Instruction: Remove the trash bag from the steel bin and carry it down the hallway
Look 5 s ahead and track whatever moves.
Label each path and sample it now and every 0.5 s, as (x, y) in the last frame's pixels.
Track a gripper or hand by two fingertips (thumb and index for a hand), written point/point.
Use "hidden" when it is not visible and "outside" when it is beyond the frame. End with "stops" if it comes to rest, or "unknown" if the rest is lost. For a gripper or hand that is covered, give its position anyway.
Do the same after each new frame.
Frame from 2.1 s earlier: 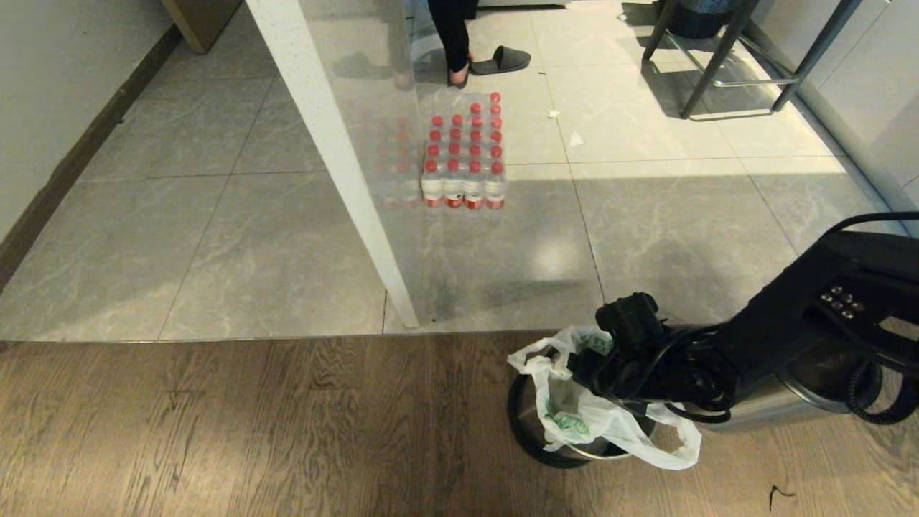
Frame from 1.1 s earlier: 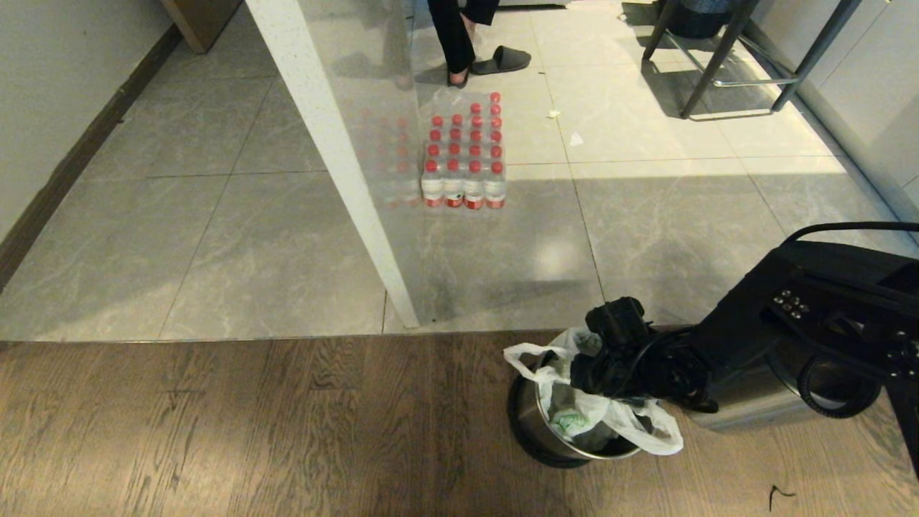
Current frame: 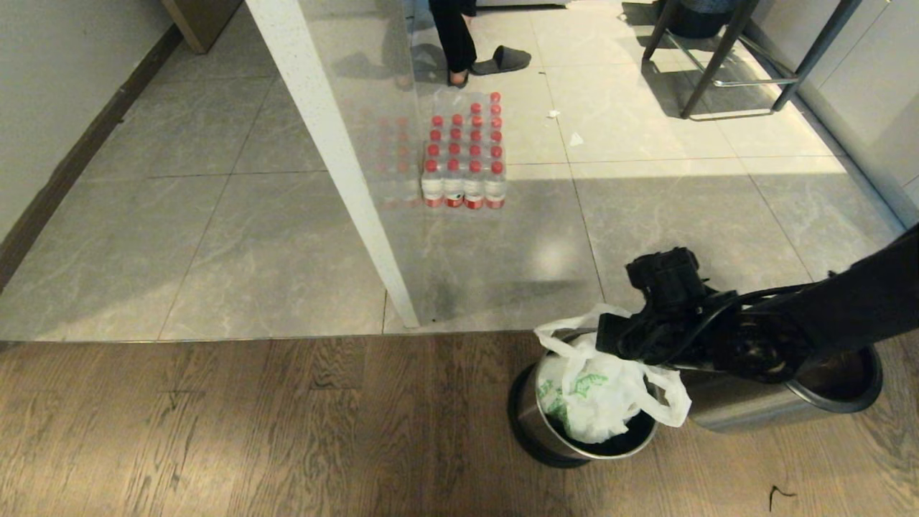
white plastic trash bag: (603, 383) (695, 362) (821, 412) (822, 462) (823, 477) (824, 474) (823, 472) (823, 473) (823, 476) (825, 483) (827, 490)
robot's right gripper: (606, 336)/(607, 337) (694, 313)/(696, 313) (879, 381)/(881, 381) outside outside stops

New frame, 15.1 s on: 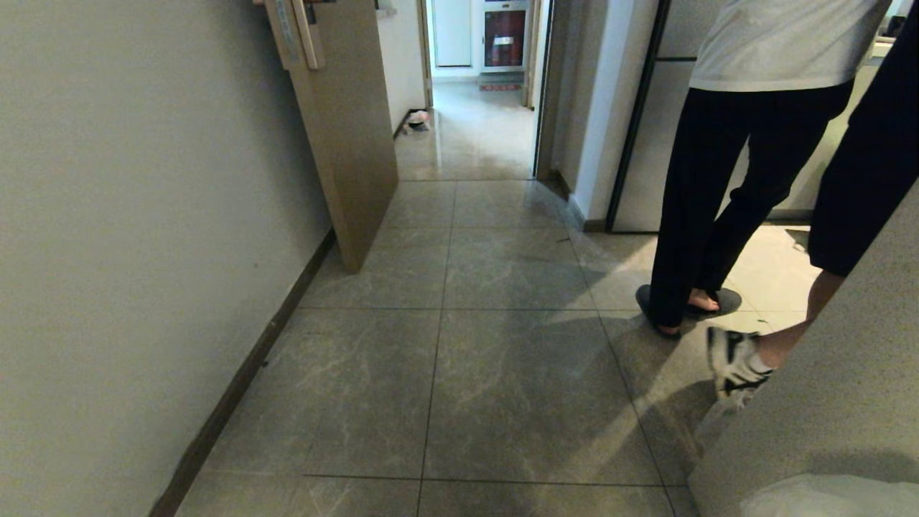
human hand: outside outside (729, 161)/(740, 182) (744, 107)/(751, 118) (857, 144)/(854, 160) outside outside outside outside outside outside

